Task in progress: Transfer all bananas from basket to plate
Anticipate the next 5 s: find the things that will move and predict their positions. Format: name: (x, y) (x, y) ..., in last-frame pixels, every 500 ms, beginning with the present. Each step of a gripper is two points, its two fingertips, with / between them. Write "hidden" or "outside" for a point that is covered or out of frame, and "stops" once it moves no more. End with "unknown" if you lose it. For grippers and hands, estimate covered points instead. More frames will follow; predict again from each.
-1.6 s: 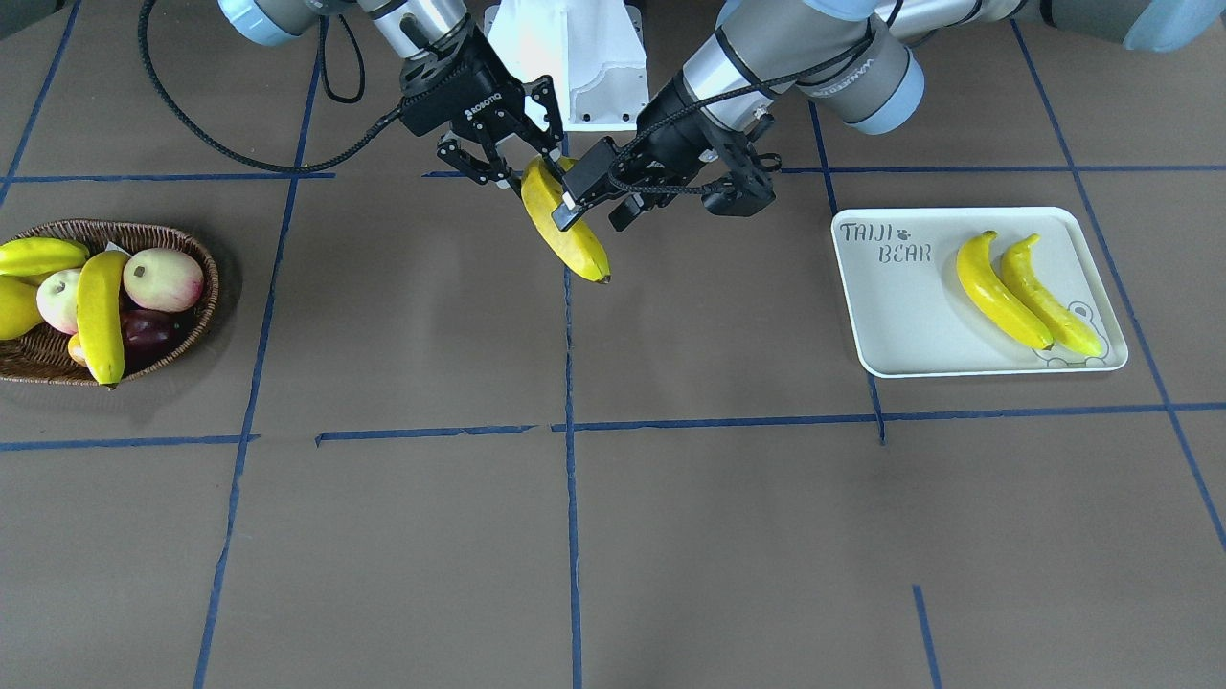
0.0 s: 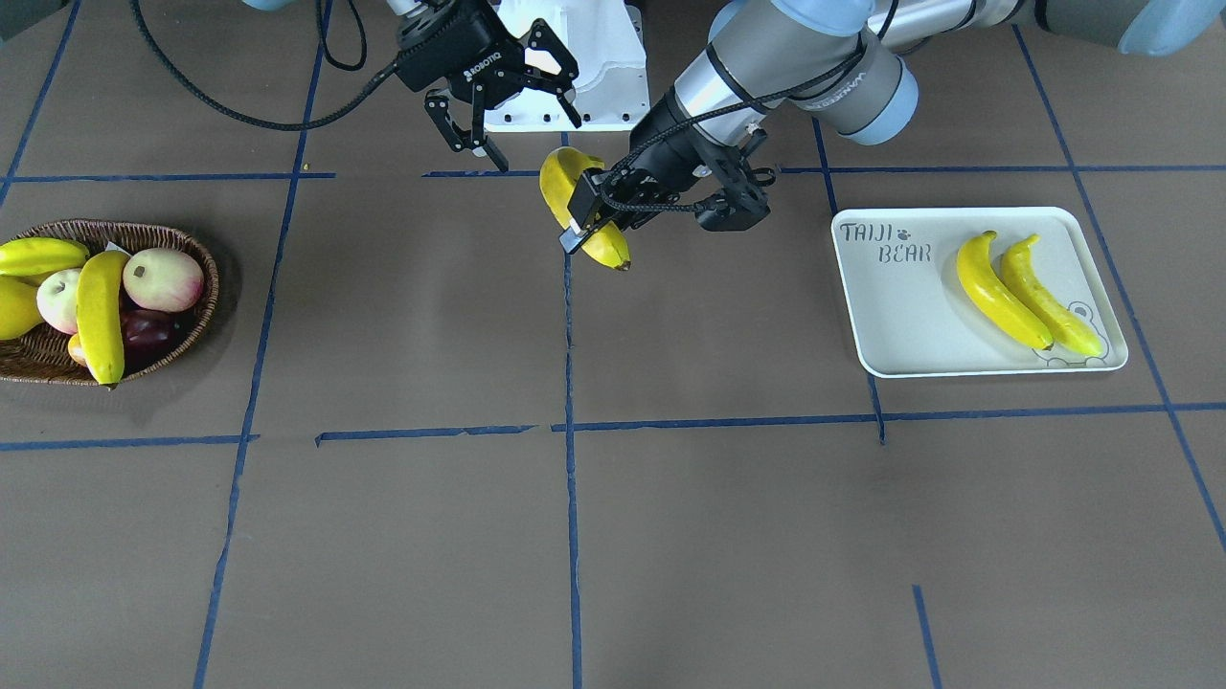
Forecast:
curved yellow banana: (580, 211) (704, 242) (812, 260) (910, 269) (951, 282) (958, 291) (956, 298) (955, 305) stops
robot's left gripper: (584, 246)/(566, 246) (684, 282)/(665, 286) (849, 297)/(829, 304) (924, 299)/(906, 309) (964, 314)/(945, 324) (990, 310)/(942, 335) (914, 315)/(859, 341) (780, 284)/(724, 299) (738, 274)/(681, 279) stops
robot's right gripper: (579, 125)/(512, 167) (553, 73)/(482, 116) (486, 111)/(409, 142) (467, 132)/(389, 158) (463, 138)/(383, 163) (451, 139)/(372, 164) (333, 157)/(252, 178) (215, 188)/(132, 202) (161, 230)/(83, 242) (130, 262)/(57, 268) (129, 281)/(59, 286)

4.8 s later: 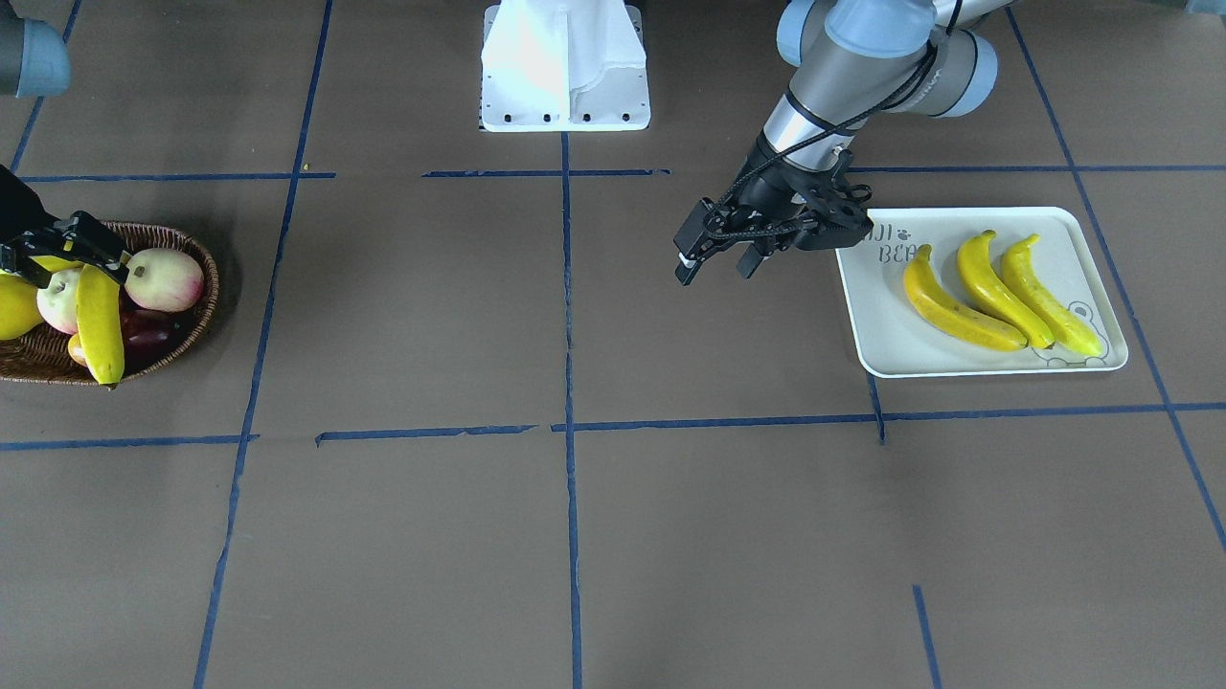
bright yellow banana: (100, 316) (100, 316) (83, 309) (28, 287) (116, 285) (301, 298) (412, 277) (479, 236) (545, 195) (561, 184) (565, 184)
robot's left gripper: (739, 274)/(683, 280) (740, 275)/(684, 280) (740, 273)/(683, 278) (739, 271)/(683, 275) (736, 271)/(679, 275) (729, 268)/(672, 270) (705, 258)/(652, 253) (660, 234)/(610, 226) (625, 220)/(575, 212) (591, 198)/(539, 188) (582, 207)/(539, 201)
robot's right gripper: (124, 277)/(53, 282) (134, 283)/(66, 288) (112, 282)/(82, 285) (35, 255)/(8, 260) (49, 254)/(24, 262) (294, 278)/(269, 284) (468, 218)/(445, 226) (535, 171)/(513, 183) (572, 145)/(550, 159) stops

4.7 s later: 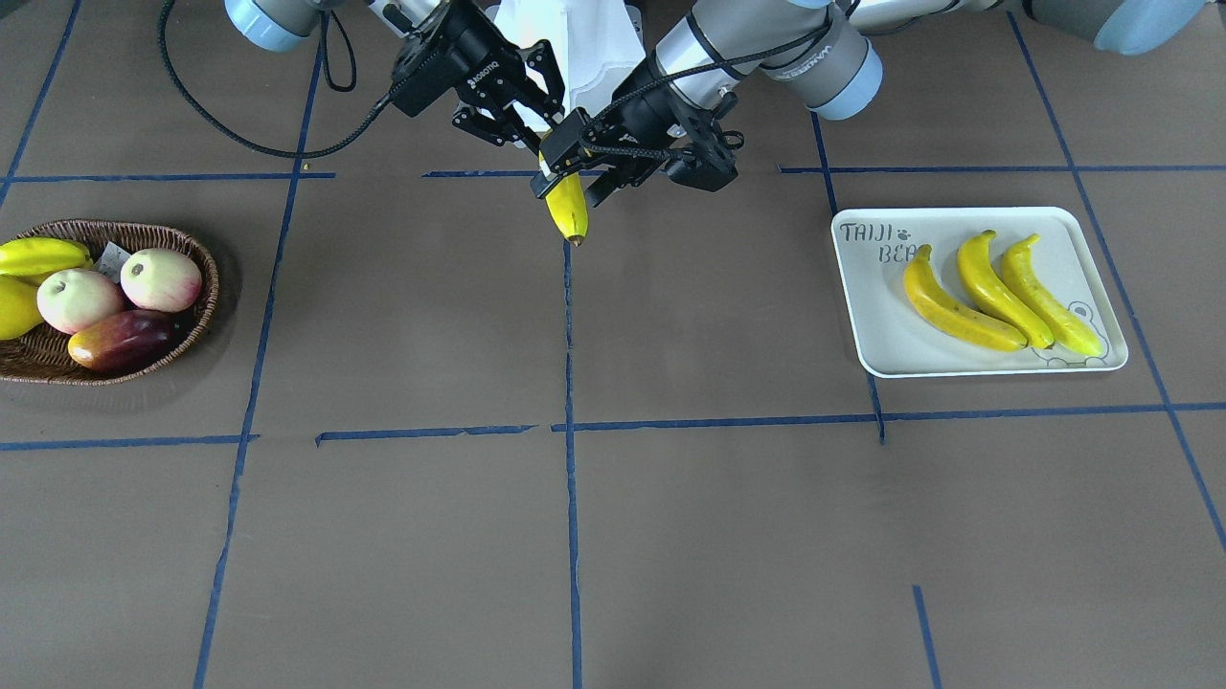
bright yellow banana: (561, 184) (567, 184) (573, 184) (607, 228) (735, 280) (835, 289) (876, 291) (890, 298) (898, 302) stops
robot's left gripper: (588, 199)/(536, 190) (571, 210)/(547, 207) (572, 215)/(554, 213) (602, 254)/(585, 254) (740, 318)/(723, 322) (852, 320)/(835, 326) (905, 315)/(888, 321) (928, 304)/(883, 317) (948, 303)/(894, 316) (1061, 320)/(990, 325) outside/(1211, 289)
robot's right gripper: (574, 141)/(552, 155) (575, 139)/(553, 154) (587, 118)/(535, 154) (579, 83)/(521, 127) (519, 86)/(454, 122) (416, 146)/(344, 172) (380, 163)/(306, 186) (343, 178)/(267, 199) (238, 237)/(155, 253) (68, 310)/outside outside

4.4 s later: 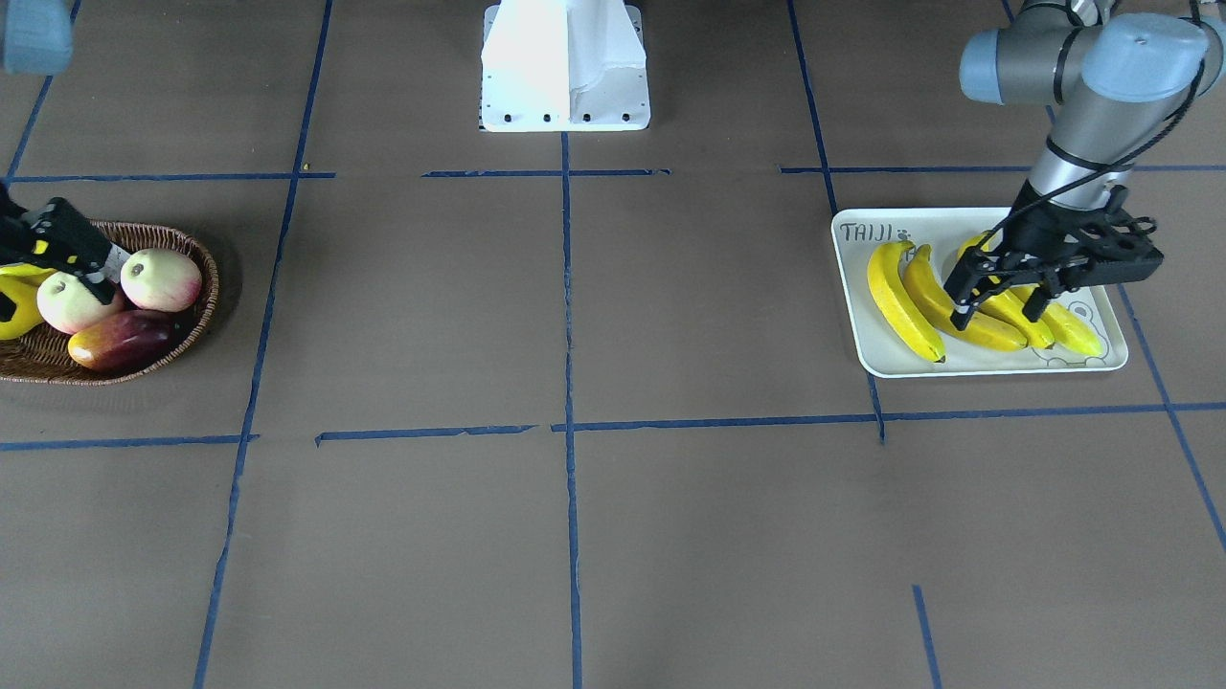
robot's left gripper: (1021, 319)/(955, 326) outside/(1164, 299) outside outside outside stops
robot's right gripper: (111, 298)/(20, 314) outside outside outside outside outside outside outside stops

